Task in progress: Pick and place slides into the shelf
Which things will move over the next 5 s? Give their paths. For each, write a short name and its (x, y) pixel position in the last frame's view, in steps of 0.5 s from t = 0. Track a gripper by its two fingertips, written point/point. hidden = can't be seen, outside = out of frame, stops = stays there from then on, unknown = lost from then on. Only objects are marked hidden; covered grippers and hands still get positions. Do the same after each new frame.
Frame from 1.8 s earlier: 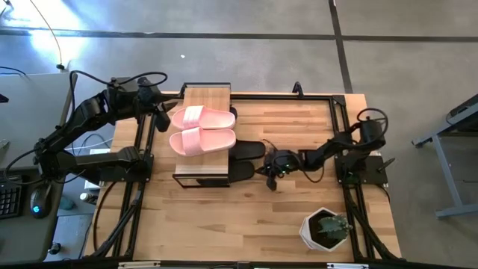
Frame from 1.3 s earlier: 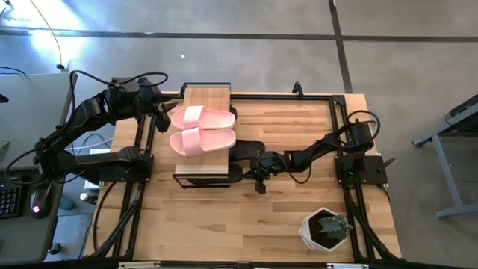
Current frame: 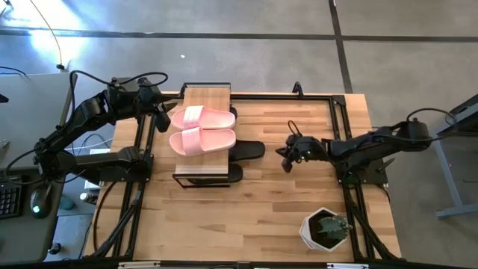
black slide: (235, 150) (234, 150) (228, 151) (225, 151) stops
robot's left gripper: (174, 97)/(177, 102) (174, 98)/(177, 103) (167, 103)/(171, 107) (160, 110)/(165, 113) (181, 82)/(184, 84) (175, 75)/(179, 76) (180, 98)/(181, 99) (150, 106)/(150, 106) (141, 115)/(141, 115) (164, 123)/(164, 123) (155, 127)/(155, 127)
robot's right gripper: (275, 151)/(275, 151) (265, 149)/(265, 149) (255, 149)/(255, 149) (255, 149)/(255, 149) (255, 150)/(255, 150) (255, 151)/(255, 151) stops

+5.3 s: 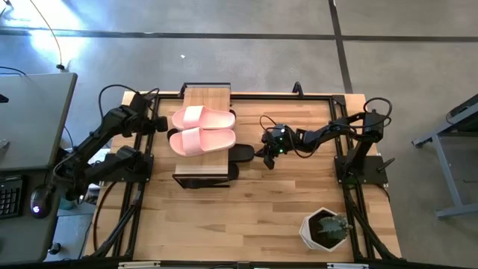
black slide: (224, 153) (224, 153) (224, 153) (224, 153) (223, 153) (223, 153) (221, 153) (216, 153) (213, 154) (210, 154) (207, 155)
robot's left gripper: (154, 130)/(154, 130) (152, 135)/(152, 135) (158, 134)/(158, 134) (165, 132)/(165, 132) (169, 134)/(169, 134) (174, 133)/(174, 133) (176, 132)/(176, 132) (176, 131)/(176, 131) (178, 129)/(178, 129) stops
robot's right gripper: (255, 155)/(255, 155) (255, 156)/(255, 156) (255, 156)/(255, 156) (254, 156)/(254, 156) (254, 155)/(254, 155) (254, 155)/(254, 155) (252, 153)/(252, 153) (244, 152)/(244, 152) (242, 152)/(242, 152) (241, 153)/(241, 153) (236, 154)/(236, 154)

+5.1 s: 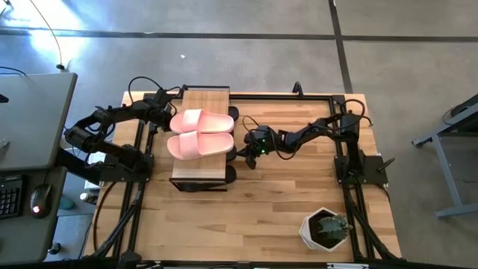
robot's right gripper: (236, 155)/(236, 155) (235, 155)/(235, 155) (237, 153)/(237, 153) (247, 127)/(247, 127) (242, 116)/(242, 116) (243, 112)/(243, 112) (240, 113)/(240, 113) stops

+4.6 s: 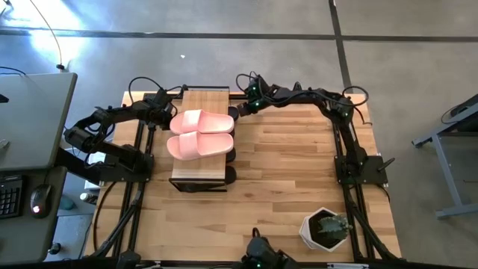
robot's left gripper: (178, 128)/(178, 128) (178, 128)/(178, 128) (178, 128)/(178, 128) (178, 128)/(178, 128) (178, 128)/(178, 128) (178, 128)/(178, 128) (178, 129)/(178, 129) (174, 129)/(174, 129) (170, 127)/(170, 127) (164, 126)/(164, 126) (163, 119)/(163, 119)

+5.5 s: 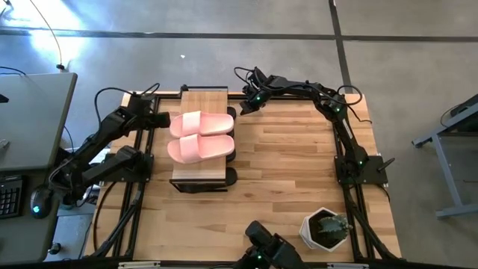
robot's left gripper: (160, 121)/(160, 121) (160, 112)/(160, 112) (168, 96)/(168, 96) (163, 98)/(163, 98) (173, 123)/(173, 123) (184, 165)/(184, 165) (161, 164)/(161, 164) (153, 171)/(153, 171) (168, 185)/(168, 185) (174, 164)/(174, 164) (170, 156)/(170, 156)
robot's right gripper: (241, 115)/(241, 115) (241, 115)/(241, 115) (246, 111)/(246, 111) (257, 105)/(257, 105) (272, 148)/(272, 148) (274, 168)/(274, 168) (311, 159)/(311, 159) (312, 162)/(312, 162) (302, 167)/(302, 167) (311, 158)/(311, 158) (324, 153)/(324, 153)

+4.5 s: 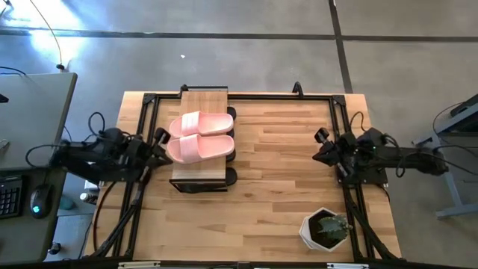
robot's left gripper: (174, 164)/(174, 164) (170, 156)/(170, 156) (175, 157)/(175, 157) (182, 155)/(182, 155) (187, 158)/(187, 158) stops
robot's right gripper: (311, 158)/(311, 158) (324, 153)/(324, 153) (315, 153)/(315, 153) (308, 155)/(308, 155) (303, 160)/(303, 160) stops

